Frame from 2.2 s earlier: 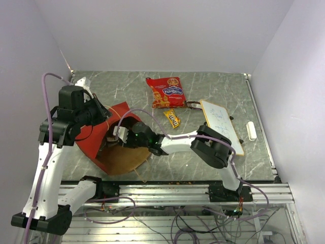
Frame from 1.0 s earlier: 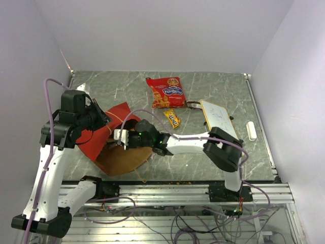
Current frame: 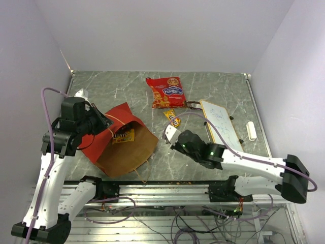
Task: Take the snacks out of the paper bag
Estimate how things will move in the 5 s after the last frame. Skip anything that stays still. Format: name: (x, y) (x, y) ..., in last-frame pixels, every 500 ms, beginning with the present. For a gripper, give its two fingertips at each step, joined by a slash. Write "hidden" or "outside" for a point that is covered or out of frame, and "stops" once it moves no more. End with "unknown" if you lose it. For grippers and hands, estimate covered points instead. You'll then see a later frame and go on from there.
brown candy bar: (167, 137) hidden hidden (184, 116) stops
yellow M&M's packet: (123, 136) (123, 136) (123, 136) (123, 136) (123, 136) (123, 136) (123, 136) hidden hidden (125, 146) (139, 146)
robot's left gripper: (113, 121)/(113, 121) (114, 122)/(114, 122) (114, 118)/(114, 118) (117, 118)/(117, 118) (119, 119)/(119, 119) (119, 117)/(119, 117) (119, 118)/(119, 118) (120, 119)/(120, 119) (119, 119)/(119, 119) (119, 121)/(119, 121) (119, 122)/(119, 122)
robot's right gripper: (177, 138)/(177, 138) (180, 111)/(180, 111) (181, 112)/(184, 111) (173, 113)/(181, 108) (152, 145)/(159, 136) (130, 160)/(131, 143) (121, 148)/(122, 131) (121, 141)/(123, 131) (122, 140)/(122, 138) (128, 148)/(128, 146) (145, 150)/(146, 149)

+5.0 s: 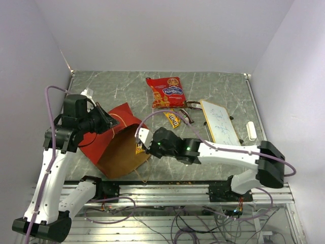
yellow M&M's packet: (140, 146) (158, 134) (172, 112) hidden hidden hidden (178, 114) stops
robot's left gripper: (119, 122)/(119, 122) (121, 124)/(121, 124) (121, 120)/(121, 120) (121, 115)/(121, 115) (122, 113)/(122, 113) (125, 112)/(125, 112) (127, 115)/(127, 115) (128, 118)/(128, 118) (127, 122)/(127, 122) (123, 122)/(123, 122) (113, 130)/(113, 130)
robot's right gripper: (147, 148)/(147, 147) (166, 143)/(167, 142) (174, 117)/(176, 116) (174, 113)/(175, 113) (175, 111)/(177, 111) (167, 114)/(178, 109) (163, 136)/(174, 128) (146, 161)/(157, 144) (125, 160)/(133, 140) (126, 162)/(127, 142) (126, 159)/(124, 143)

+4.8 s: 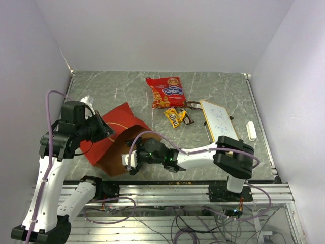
silver snack packet: hidden hidden hidden hidden hidden (122, 147) (143, 146) (163, 123) hidden hidden (181, 108)
robot's left gripper: (115, 131)/(115, 131) (114, 128)/(114, 128) (117, 126)/(117, 126) (119, 128)/(119, 128) (118, 128)/(118, 128) (119, 121)/(119, 121) (120, 116)/(120, 116) (121, 111)/(121, 111) (121, 115)/(121, 115) (121, 120)/(121, 120) (122, 120)/(122, 120)
robot's right gripper: (126, 161)/(125, 143) (118, 151)/(115, 136) (113, 150)/(109, 136) (106, 146)/(103, 136) (106, 143)/(105, 142) (124, 153)/(124, 152) (145, 154)/(145, 152) (166, 129)/(167, 128) (167, 97)/(168, 96) (172, 102)/(173, 102) (174, 107)/(177, 106)

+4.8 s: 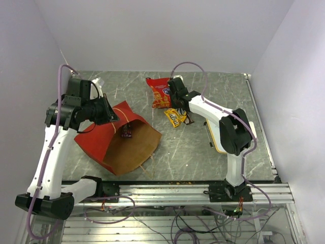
purple M&M's packet: (126, 129) (126, 130) (126, 130) hidden hidden hidden (120, 143) (126, 145) (137, 149) (153, 139) (169, 113)
robot's right gripper: (175, 105)/(176, 104) (173, 112)/(179, 110) (147, 141)/(153, 135) (126, 157)/(128, 143) (119, 148)/(123, 133) (122, 137)/(126, 126) (125, 133)/(126, 133) (132, 141)/(132, 140) (142, 152)/(143, 152) (160, 153)/(160, 152) (173, 115)/(174, 114)

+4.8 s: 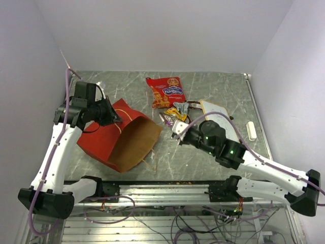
red paper bag: (119, 137) (119, 136) (118, 137) (116, 134) (119, 133) (126, 137) (126, 139) (124, 140) stops
purple M&M's packet: (168, 119) (172, 98) (172, 98) (176, 100) stops
robot's left gripper: (122, 120)/(122, 120) (122, 119)/(122, 119) (121, 125)/(121, 125) (124, 123)/(124, 123) (136, 116)/(136, 116) (142, 130)/(142, 130) (129, 137)/(129, 137) (126, 133)/(126, 133) (126, 130)/(126, 130) (129, 131)/(129, 131) (129, 132)/(129, 132)
robot's right gripper: (172, 126)/(172, 126) (178, 99)/(178, 98) (175, 97)/(176, 97) (172, 98)/(179, 93) (173, 111)/(182, 103) (165, 142)/(168, 130) (136, 165)/(135, 153) (116, 157)/(119, 146) (110, 157)/(111, 146) (101, 154)/(101, 143) (96, 145)/(97, 141)

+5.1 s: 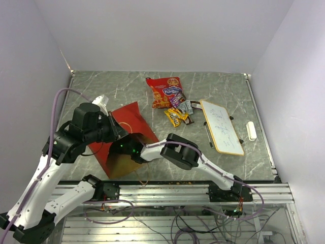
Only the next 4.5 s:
red paper bag: (122, 141) (128, 145) (137, 141) (144, 137) (137, 135) (129, 135) (128, 135) stops
silver snack packet: hidden hidden (148, 130) (178, 100) (182, 90) hidden (182, 104) stops
robot's left gripper: (128, 132)/(128, 132) (128, 125)/(128, 125) (136, 112)/(136, 112) (141, 99)/(141, 99) (116, 118)/(116, 118) (110, 112)/(111, 111) (97, 112)/(114, 104) (86, 102)/(106, 95) (78, 86)/(98, 80) (65, 89)/(85, 85)
robot's right gripper: (98, 145)/(98, 143) (117, 150)/(117, 150) (139, 149)/(140, 148) (181, 92)/(182, 91) (186, 76)/(187, 76) (182, 89)/(182, 89) (179, 100)/(183, 100) (177, 94)/(196, 91) (226, 73)/(249, 73) (232, 82)/(253, 87)

